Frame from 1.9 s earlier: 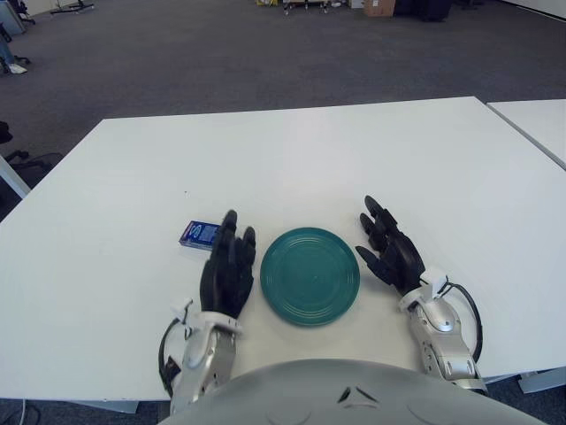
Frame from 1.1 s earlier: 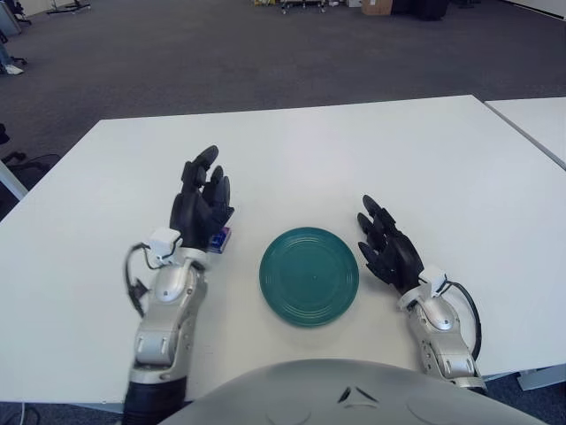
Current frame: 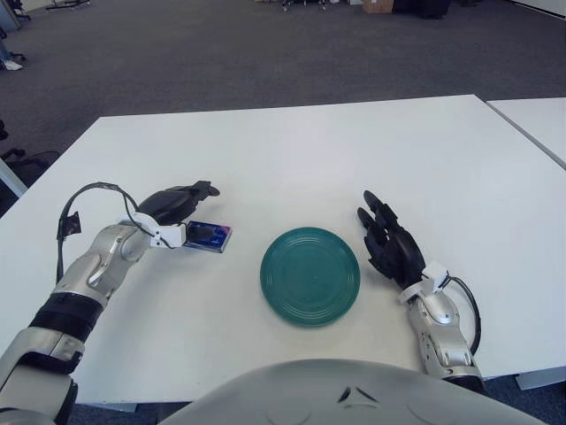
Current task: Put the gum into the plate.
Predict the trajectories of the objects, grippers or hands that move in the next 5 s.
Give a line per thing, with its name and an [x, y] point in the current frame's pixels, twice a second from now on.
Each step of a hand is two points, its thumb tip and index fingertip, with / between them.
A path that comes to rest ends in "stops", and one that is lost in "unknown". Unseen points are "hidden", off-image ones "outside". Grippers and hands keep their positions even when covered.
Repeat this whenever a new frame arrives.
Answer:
blue gum pack: [208, 236] [208, 236] [208, 236] [208, 236] [208, 236] [208, 236] [208, 236] [210, 232] [214, 224] [218, 216] [238, 213]
left robot hand: [211, 233]/[218, 193] [208, 236]/[211, 200] [213, 235]/[217, 199] [215, 235]/[220, 200] [216, 239]/[223, 202] [218, 246]/[227, 205] [216, 253]/[232, 208] [218, 250]/[235, 207] [223, 241]/[237, 205] [227, 232]/[239, 204] [245, 232]/[260, 204]
right robot hand: [365, 237]/[365, 192] [370, 235]/[370, 190] [371, 235]/[371, 190] [373, 234]/[374, 190] [374, 234]/[375, 190] [376, 234]/[376, 190] [376, 234]/[376, 190] [377, 234]/[377, 191] [379, 235]/[377, 193] stops

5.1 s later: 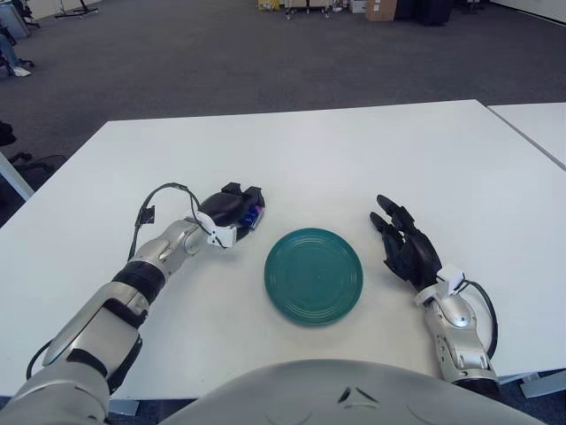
blue gum pack: [241, 212] [240, 212] [232, 218] [236, 210] [257, 220] [273, 236] [292, 257] [301, 268] [309, 271] [315, 274] [316, 274]
left robot hand: [247, 232]/[263, 204] [245, 232]/[262, 204] [235, 239]/[255, 210] [239, 231]/[261, 202] [258, 242]/[283, 213] [271, 258]/[301, 232] [285, 277]/[321, 258] [292, 287]/[330, 273] [299, 291]/[337, 277] [308, 298]/[346, 266] [311, 307]/[355, 257]

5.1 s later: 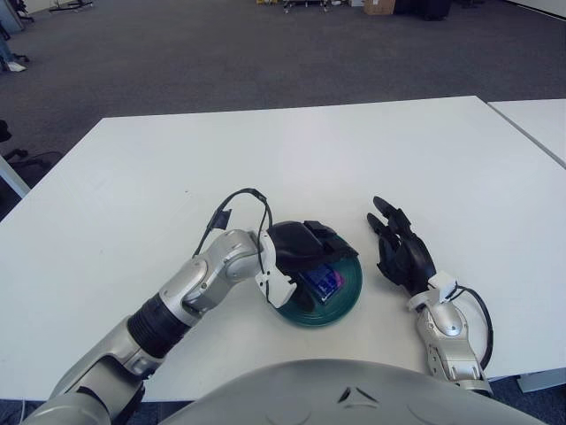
left robot hand: [311, 309]/[357, 255] [311, 277]/[331, 220] [310, 245]/[304, 184] [268, 231]/[257, 189] [226, 224]/[216, 204] [228, 231]/[219, 212] [233, 230]/[226, 213] [242, 232]/[235, 215] [244, 234]/[239, 216] [244, 237]/[233, 214] [247, 248]/[227, 214]
right robot hand: [380, 237]/[374, 197] [382, 238]/[375, 197] [384, 238]/[376, 197] [384, 240]/[374, 198] [383, 242]/[370, 200] [381, 242]/[368, 200] [377, 244]/[363, 202] [371, 247]/[363, 203] [366, 249]/[362, 205] [361, 252]/[361, 207] [360, 247]/[373, 203]

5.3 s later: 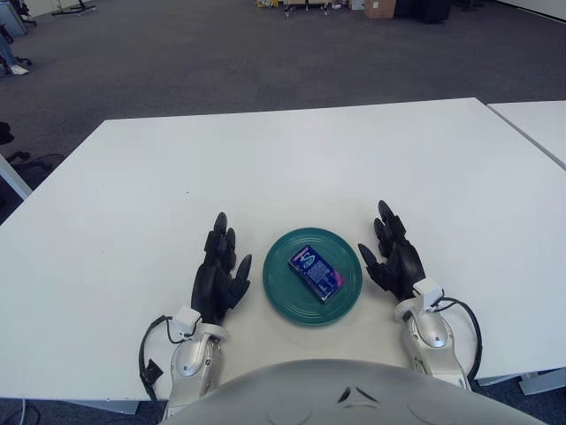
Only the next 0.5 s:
left robot hand: [249, 255]/[223, 213] [263, 260]/[226, 213]

